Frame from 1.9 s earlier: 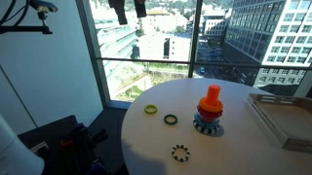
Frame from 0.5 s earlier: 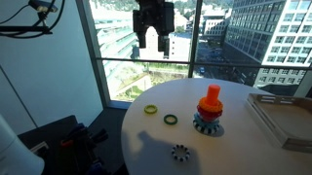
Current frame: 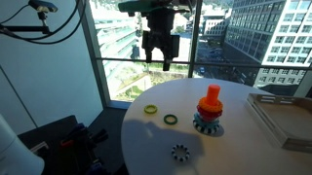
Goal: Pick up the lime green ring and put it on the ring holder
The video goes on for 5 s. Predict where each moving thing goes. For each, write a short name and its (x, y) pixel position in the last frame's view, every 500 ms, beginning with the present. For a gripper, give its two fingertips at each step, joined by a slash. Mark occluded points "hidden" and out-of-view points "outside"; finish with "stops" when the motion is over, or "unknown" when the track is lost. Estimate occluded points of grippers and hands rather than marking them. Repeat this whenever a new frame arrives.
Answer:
gripper: (165, 71)/(149, 64) (161, 77)/(148, 70) (157, 81)/(146, 74) (156, 83)/(145, 75) (157, 88)/(146, 80) (157, 98)/(147, 91) (154, 107)/(144, 99) (153, 110)/(144, 103) (154, 112)/(146, 105) stops

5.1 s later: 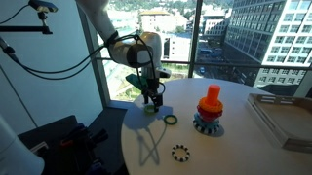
lime green ring: (151, 109) (151, 109) (151, 109) (155, 102) (163, 92) (174, 85) (186, 82) (199, 78) (211, 79) (215, 84) (212, 85)
gripper: (156, 112)/(147, 104) (156, 113)/(147, 105) (155, 113)/(148, 106) (157, 108)/(151, 102) (165, 96)/(158, 90) (179, 86)/(171, 80) (195, 81)/(186, 75) (208, 81)/(199, 74) (218, 84)/(209, 76) (223, 89)/(213, 81) (219, 90)/(209, 82)

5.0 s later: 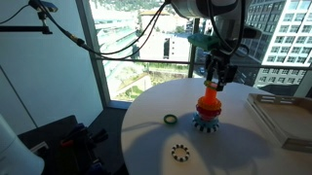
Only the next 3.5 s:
lime green ring: (212, 85) (209, 87) (209, 96) (210, 102) stops
gripper: (219, 90)/(209, 82) (215, 92)/(206, 84) (213, 97)/(204, 88) (195, 94)/(182, 83) (173, 85)/(159, 74) (161, 71)/(148, 63) (152, 62)/(141, 55) (150, 63)/(140, 56)

